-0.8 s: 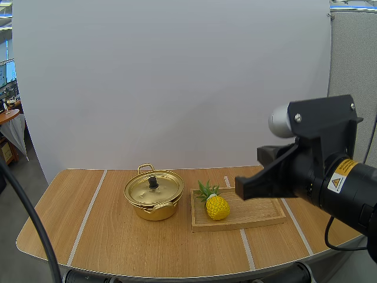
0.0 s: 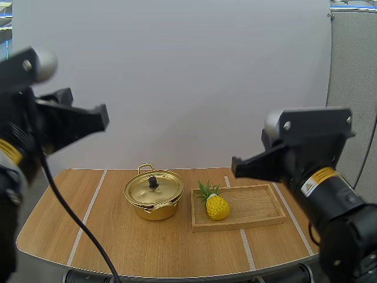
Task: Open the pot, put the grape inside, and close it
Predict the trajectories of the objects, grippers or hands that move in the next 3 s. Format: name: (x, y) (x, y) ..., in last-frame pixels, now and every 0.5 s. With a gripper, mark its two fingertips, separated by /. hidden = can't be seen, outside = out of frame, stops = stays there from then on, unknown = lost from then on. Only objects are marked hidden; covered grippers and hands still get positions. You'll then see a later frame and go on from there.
robot's left gripper: (62, 82)/(63, 82) (93, 138)/(93, 138) (93, 154)/(93, 154) (103, 179)/(103, 179) (107, 202)/(107, 202) stops
robot's right gripper: (273, 120)/(273, 120) (259, 163)/(259, 163) (257, 173)/(257, 173) (254, 191)/(254, 191) (254, 210)/(254, 210) stops

